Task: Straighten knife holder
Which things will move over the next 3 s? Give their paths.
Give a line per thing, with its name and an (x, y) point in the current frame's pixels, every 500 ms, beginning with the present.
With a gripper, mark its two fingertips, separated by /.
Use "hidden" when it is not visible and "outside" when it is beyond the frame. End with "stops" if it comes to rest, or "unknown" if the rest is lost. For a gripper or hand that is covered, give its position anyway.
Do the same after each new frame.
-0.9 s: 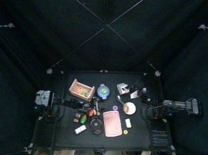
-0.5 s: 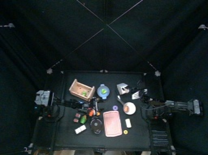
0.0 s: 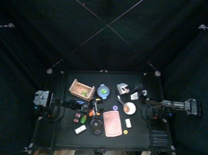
robot's left gripper: (105, 103)/(106, 111) (104, 103)/(105, 109) (103, 104)/(103, 108) (102, 104)/(103, 108) (101, 104)/(102, 108) (98, 103)/(99, 107) (98, 104)/(98, 108)
robot's right gripper: (130, 92)/(134, 90) (131, 90)/(132, 90) (129, 90)/(131, 89) (126, 90)/(128, 90) (123, 91)/(124, 91) (123, 91)/(125, 91) (125, 96)/(127, 96)

